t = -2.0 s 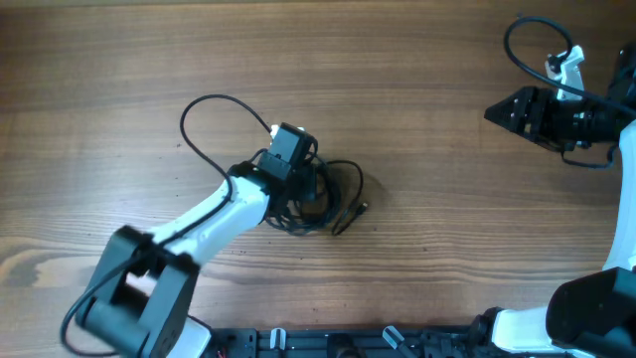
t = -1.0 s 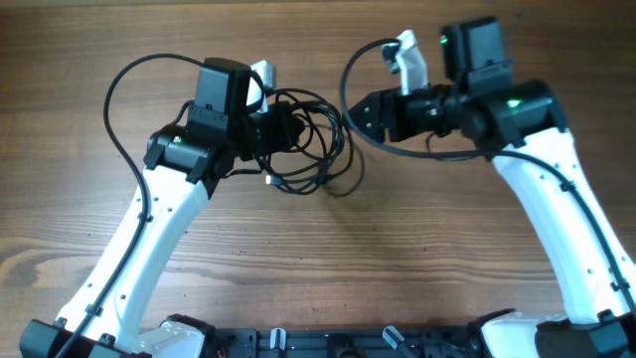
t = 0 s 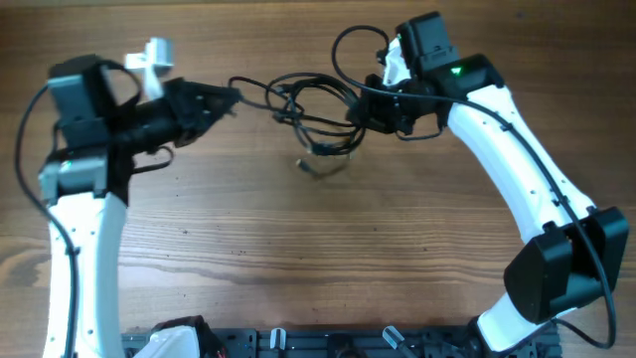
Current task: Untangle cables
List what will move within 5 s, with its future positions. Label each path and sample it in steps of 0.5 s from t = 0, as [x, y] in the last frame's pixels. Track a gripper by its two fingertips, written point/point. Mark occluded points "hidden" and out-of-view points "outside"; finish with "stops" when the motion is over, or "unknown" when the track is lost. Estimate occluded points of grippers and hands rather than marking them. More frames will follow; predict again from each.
thin black cable: [312, 116] [362, 159] [371, 174] [372, 173] [370, 169] [365, 157] [362, 153] [359, 152] [356, 151] stops
black USB cable: [316, 117] [359, 162] [368, 182] [368, 182] [366, 179] [360, 168] [356, 163] [353, 162] [350, 160] stops
robot's left gripper: [230, 91]/[230, 91] [208, 89]/[208, 89] [311, 117]/[312, 117] [366, 154]/[375, 160] [361, 146]/[373, 160] [348, 135]/[366, 162] [350, 147]/[350, 147] [346, 110]/[346, 110] [296, 129]/[321, 133] [303, 140]/[327, 145] [310, 144]/[332, 152]
robot's right gripper: [359, 119]/[363, 121] [405, 140]/[410, 140] [413, 124]/[449, 136] [413, 121]/[449, 133] [413, 124]/[450, 136] [413, 126]/[450, 138] [413, 125]/[450, 137] [402, 127]/[434, 136] [402, 127]/[433, 136] [438, 120]/[470, 131] [458, 118]/[493, 134]

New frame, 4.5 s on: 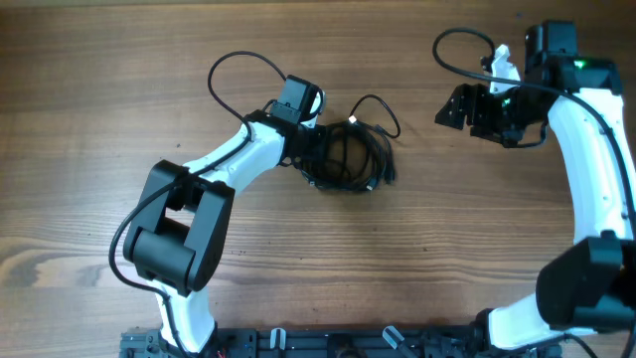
thin black cable: [354, 149] [354, 149] [354, 149] [359, 119] [364, 102] [362, 103] [377, 108] [384, 118] [329, 145] [319, 160] [365, 112]
black USB cable: [347, 158] [347, 158] [347, 158] [357, 123] [363, 104] [361, 105] [375, 112] [379, 121] [326, 146] [317, 161] [363, 115]
robot's left gripper: [303, 140]/[327, 145] [310, 144]/[332, 152] [310, 142]/[338, 152] [327, 145]/[327, 145] [332, 91]/[332, 91] [332, 93]/[332, 93] [353, 88]/[353, 88] [324, 79]/[324, 79] [293, 94]/[294, 94] [331, 99]/[331, 99] [358, 54]/[358, 54]
robot's right gripper: [438, 120]/[470, 131] [458, 118]/[493, 134] [458, 112]/[492, 128] [428, 109]/[459, 120] [395, 108]/[418, 113] [390, 104]/[400, 105] [408, 107]/[410, 108] [452, 116]/[455, 117] [454, 104]/[456, 105] [470, 95]/[474, 96] [408, 105]/[439, 95]

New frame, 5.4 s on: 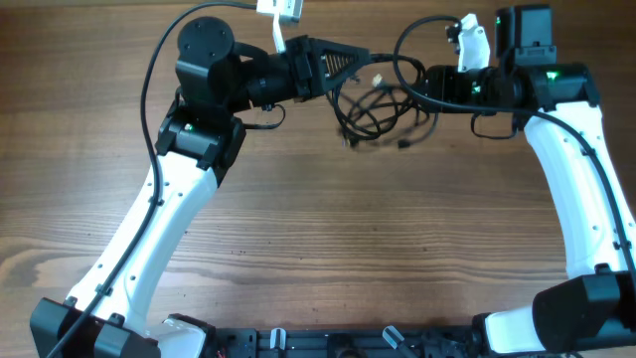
thin black cable: [383, 104] [350, 147] [346, 152] [358, 135] [368, 124] [361, 159] [349, 159] stops
black USB cable: [381, 107] [347, 154] [341, 165] [350, 153] [353, 145] [351, 157] stops
robot's left gripper: [366, 56]/[366, 56] [340, 107]/[340, 107] [356, 76]/[356, 76] [366, 49]/[366, 48] [376, 92]/[376, 92] [335, 115]/[344, 112] [311, 153]/[326, 149] [325, 178]/[344, 174] [326, 182]/[352, 178] [312, 165]/[343, 161] [324, 121]/[324, 121]
robot's right gripper: [416, 89]/[430, 90] [501, 47]/[502, 47] [430, 82]/[455, 80] [390, 81]/[412, 75] [423, 21]/[426, 22] [464, 36]/[469, 36] [454, 66]/[482, 73] [443, 76]/[471, 85] [443, 78]/[472, 86] [443, 79]/[474, 89] [440, 79]/[476, 89]

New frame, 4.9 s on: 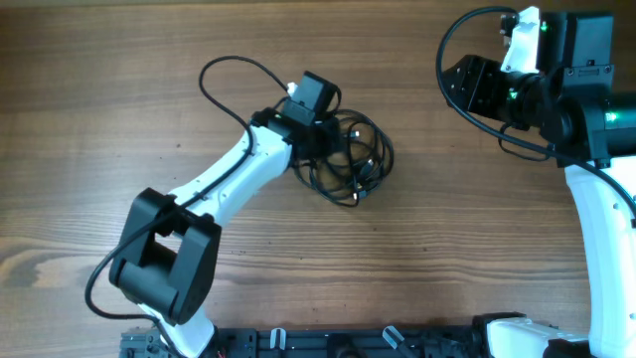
thin black cable: [347, 157] [347, 144] [348, 132] [348, 121] [350, 120] [351, 118] [358, 105] [400, 91] [401, 107] [367, 127] [347, 141]
black USB cable: [346, 157] [347, 150] [348, 143] [348, 138] [346, 144] [344, 150] [329, 157] [290, 156] [248, 143] [249, 135] [271, 137]
robot's left gripper: [326, 139]/[326, 139] [349, 60]/[349, 60] [362, 35]/[362, 35] [363, 55]/[363, 55] [351, 60]/[351, 60] [361, 68]/[361, 68] [304, 104]/[304, 104] [236, 130]/[236, 130] [163, 126]/[163, 126] [205, 103]/[205, 103] [267, 107]/[267, 107]
robot's right gripper: [441, 79]/[476, 89] [409, 62]/[440, 65] [402, 70]/[428, 71] [359, 80]/[379, 85] [371, 111]/[390, 95] [372, 104]/[374, 102] [445, 52]/[446, 51] [593, 47]/[593, 47] [621, 86]/[621, 86] [547, 109]/[547, 109] [411, 104]/[441, 109]

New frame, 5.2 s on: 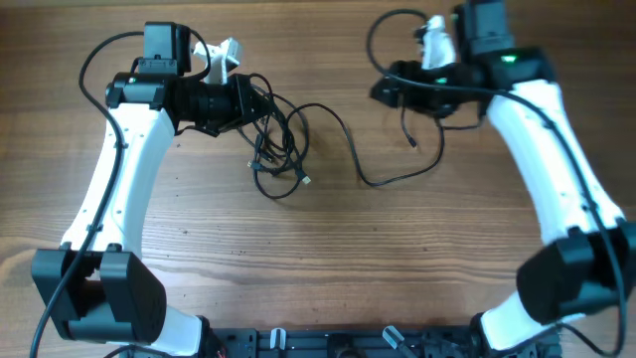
thin black cable: [343, 144] [343, 144] [340, 147] [353, 104] [360, 102] [412, 91] [431, 137] stops
black USB cable: [275, 139] [275, 139] [276, 142] [308, 121] [313, 119] [279, 150] [275, 147] [275, 147] [275, 147] [275, 147] [286, 146]
robot's left gripper: [272, 108]/[272, 108] [273, 108]/[273, 108] [273, 108]/[273, 108] [274, 109]/[274, 109] [270, 111]/[270, 111] [200, 139]/[200, 139] [203, 131]/[203, 131] [203, 129]/[203, 129] [204, 128]/[204, 128] [204, 128]/[204, 128] [232, 125]/[232, 125]
robot's right gripper: [373, 94]/[402, 102] [295, 99]/[317, 113] [286, 113]/[292, 117] [343, 38]/[343, 38] [378, 73]/[378, 73] [425, 73]/[425, 73] [455, 91]/[467, 96] [431, 106]/[461, 116] [388, 134]/[411, 139] [397, 153]/[413, 157] [407, 142]/[434, 148]

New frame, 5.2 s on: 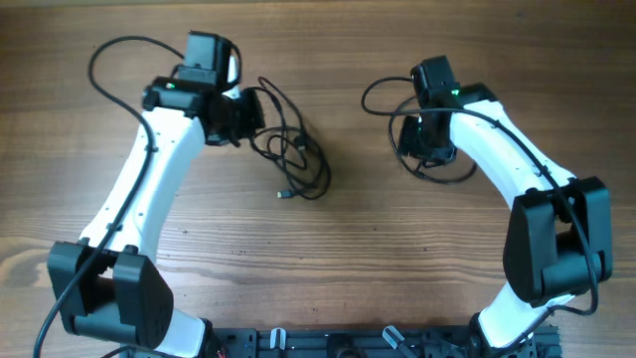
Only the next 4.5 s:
thin black cable: [432, 141] [525, 65] [599, 48] [623, 91] [620, 92] hidden hidden hidden hidden hidden
black USB cable: [291, 146] [298, 154] [304, 160] [307, 161] [309, 163] [311, 167] [311, 168] [311, 169] [318, 162] [348, 134]
robot's left gripper: [254, 124]/[254, 124] [266, 145]/[266, 145] [289, 141]/[289, 141] [293, 133]/[293, 133] [297, 133]/[297, 133] [299, 135]/[304, 134] [284, 143]/[317, 136] [303, 144]/[305, 144] [306, 128]/[306, 128] [349, 79]/[349, 79]
robot's right gripper: [406, 149]/[427, 154] [435, 111]/[436, 111] outside outside [629, 22]/outside [511, 38]/[552, 71] [480, 66]/[525, 93] [469, 72]/[516, 90] [464, 81]/[511, 99] [420, 76]/[452, 84]

